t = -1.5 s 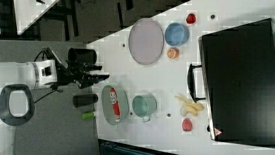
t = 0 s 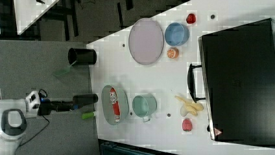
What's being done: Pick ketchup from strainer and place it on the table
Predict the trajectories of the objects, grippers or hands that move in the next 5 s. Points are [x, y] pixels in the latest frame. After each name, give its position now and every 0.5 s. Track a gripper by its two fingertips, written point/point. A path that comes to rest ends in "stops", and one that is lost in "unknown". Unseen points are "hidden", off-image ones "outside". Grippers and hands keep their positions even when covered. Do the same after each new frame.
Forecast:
red ketchup bottle: [115, 104] [115, 104] [115, 104] [115, 103] [113, 103] [104, 104] [94, 104] [96, 90] [101, 72] [149, 73] [153, 81]
black robot gripper: [83, 106]/[78, 103] [96, 106]/[91, 105] [106, 104]/[100, 105] [112, 102]/[108, 103] [116, 100]/[113, 101] [108, 101]/[105, 102] [100, 102]/[97, 103] [103, 88]/[99, 89] [108, 70]/[104, 71] [158, 73]/[153, 74] [161, 80]/[156, 81]

